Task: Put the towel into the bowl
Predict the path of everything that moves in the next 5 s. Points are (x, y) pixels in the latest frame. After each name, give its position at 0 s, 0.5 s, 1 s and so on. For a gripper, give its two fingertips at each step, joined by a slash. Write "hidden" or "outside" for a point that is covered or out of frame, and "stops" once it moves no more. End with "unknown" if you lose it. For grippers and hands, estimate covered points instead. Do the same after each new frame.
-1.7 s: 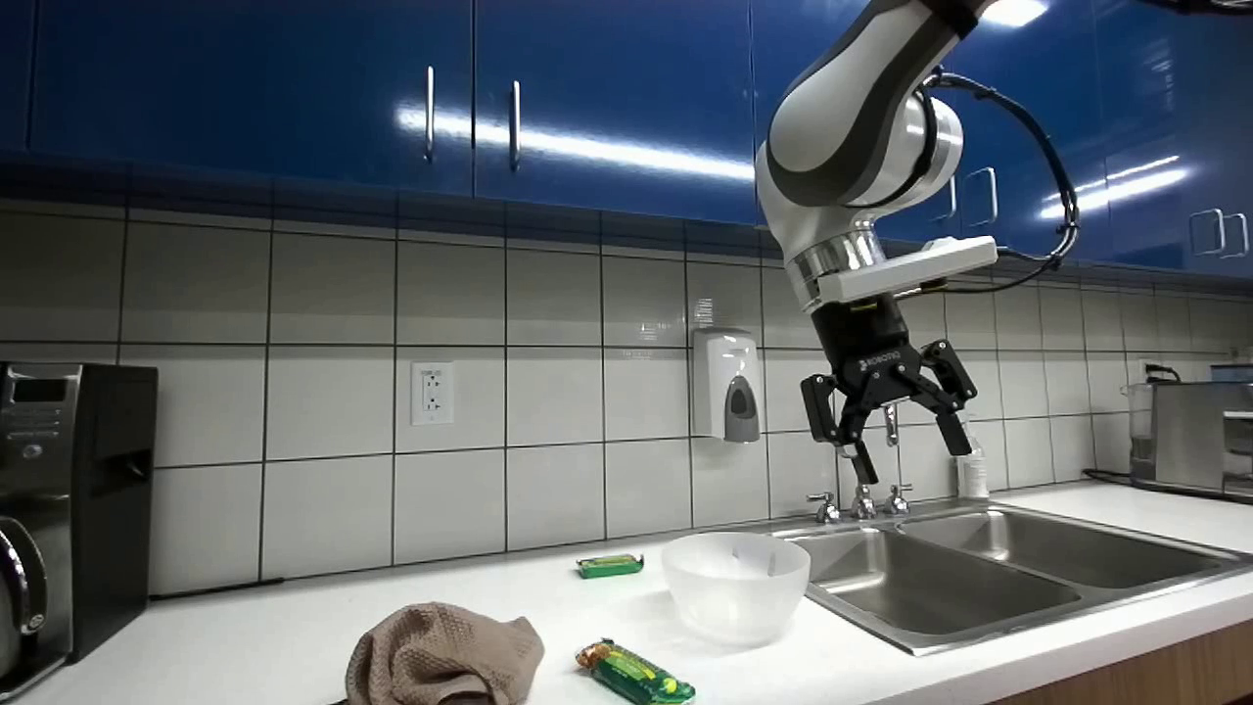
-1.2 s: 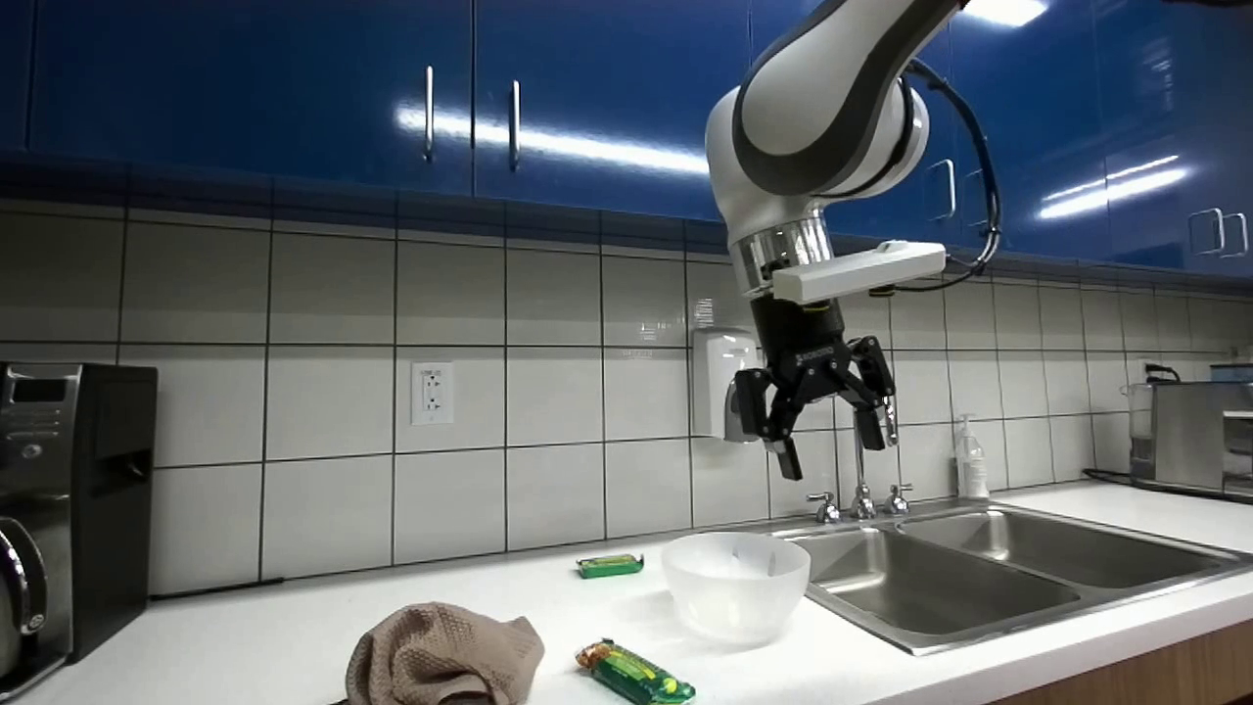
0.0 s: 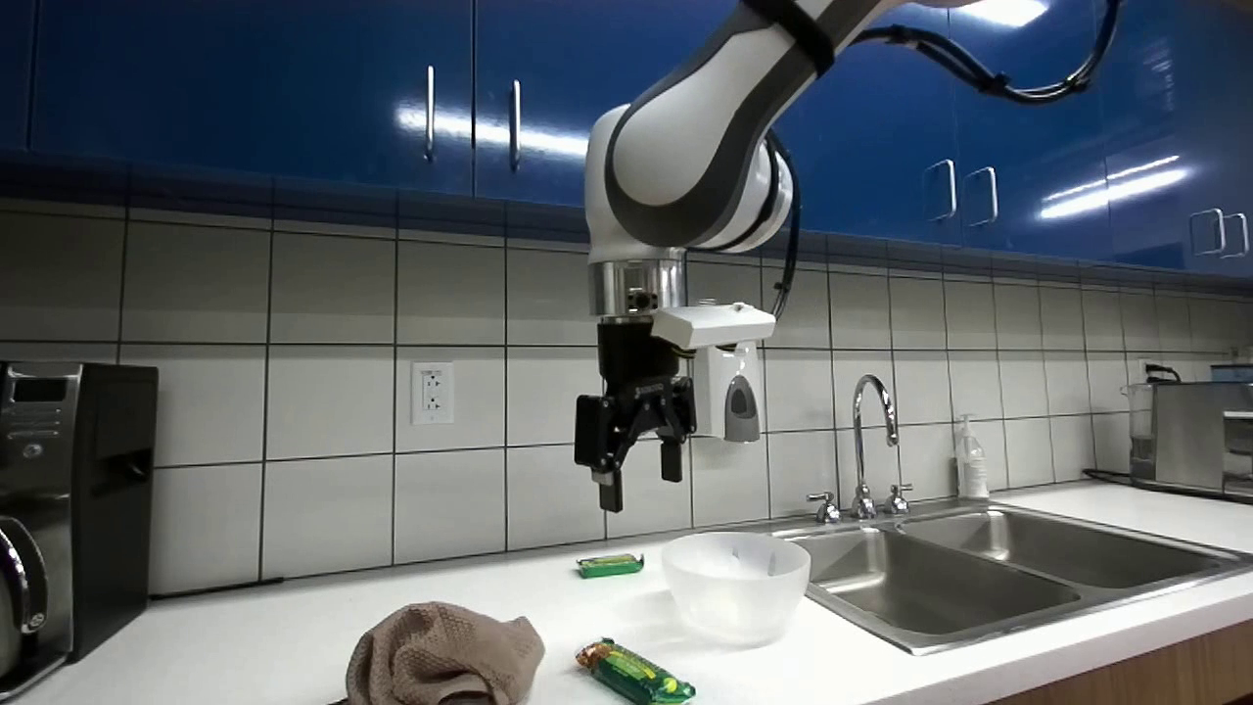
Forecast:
gripper: (667, 480)/(616, 508) (604, 495)/(565, 526) (535, 526)/(498, 561) (486, 550)/(450, 589) (493, 557)/(463, 599) (488, 577)/(458, 621) (471, 600)/(439, 649) (467, 620)/(433, 671) (462, 633)/(435, 670) (444, 647)/(439, 654) (441, 647)/(439, 649)

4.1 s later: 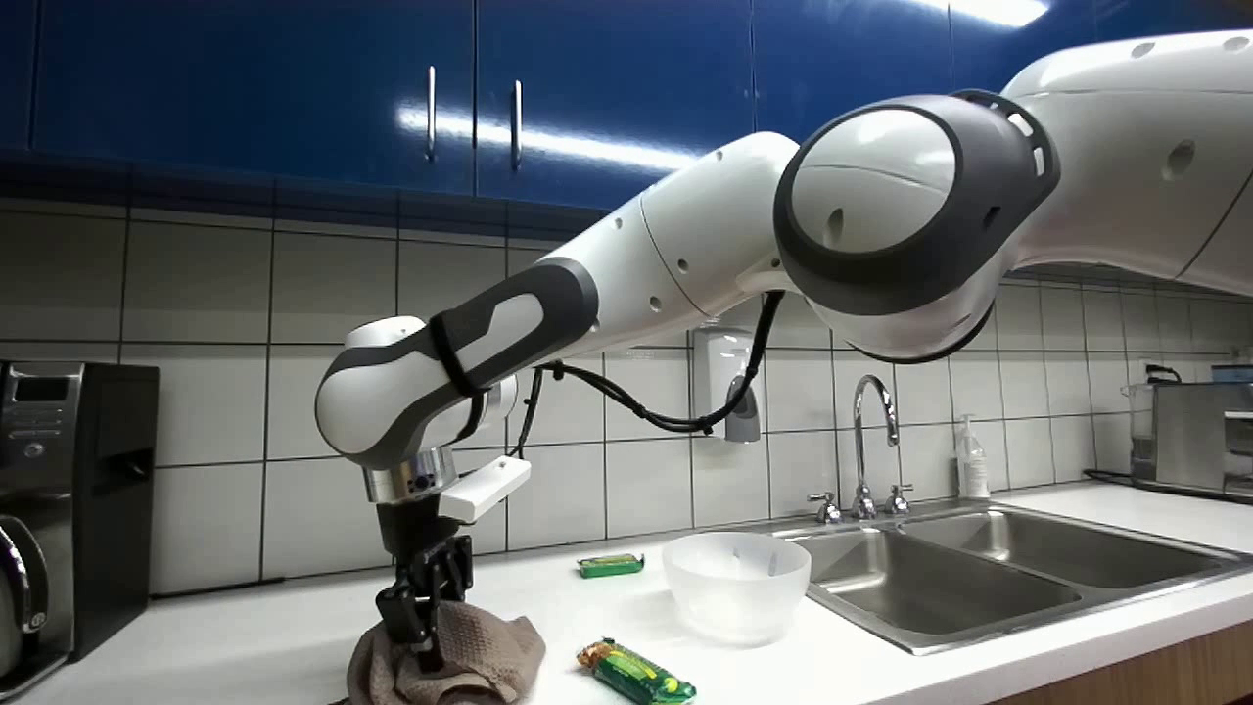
brown towel: (444, 662) (438, 652) (432, 642) (427, 624) (427, 570) (440, 519) (508, 479) (571, 457) (623, 452) (666, 444) (703, 445)
gripper: (457, 637)/(436, 666) (442, 649)/(440, 651) (438, 643)/(436, 645) (420, 579)/(418, 581) (420, 506)/(419, 507) (458, 438)/(457, 439) (520, 394)/(518, 394) (581, 391)/(580, 392) (633, 388)/(631, 389) (673, 379)/(671, 380) (714, 380)/(713, 381)

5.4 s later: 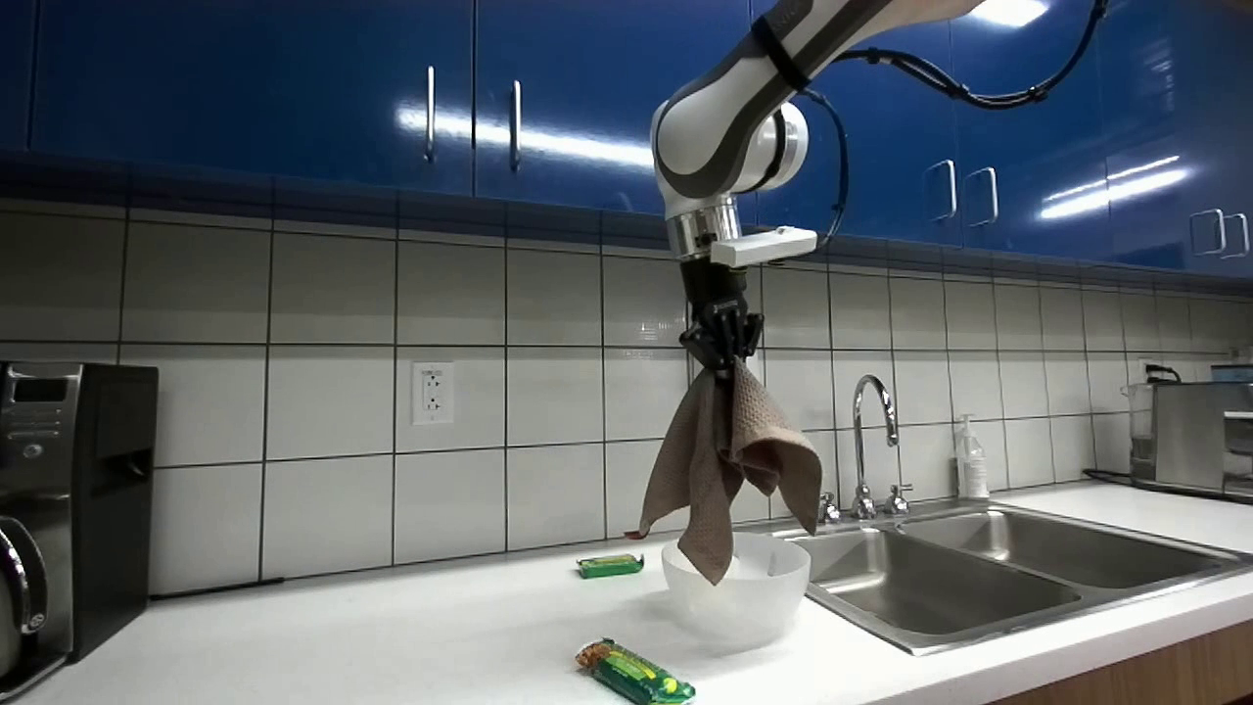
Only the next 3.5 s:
brown towel: (728, 458) (732, 473) (735, 488) (737, 517) (741, 552) stops
gripper: (737, 395)/(735, 396) (749, 412)/(747, 413) (750, 426)/(748, 427) (738, 443)/(736, 444) (745, 469)/(720, 473) (758, 465)/(702, 473) (747, 452)/(687, 459) (753, 441)/(688, 447)

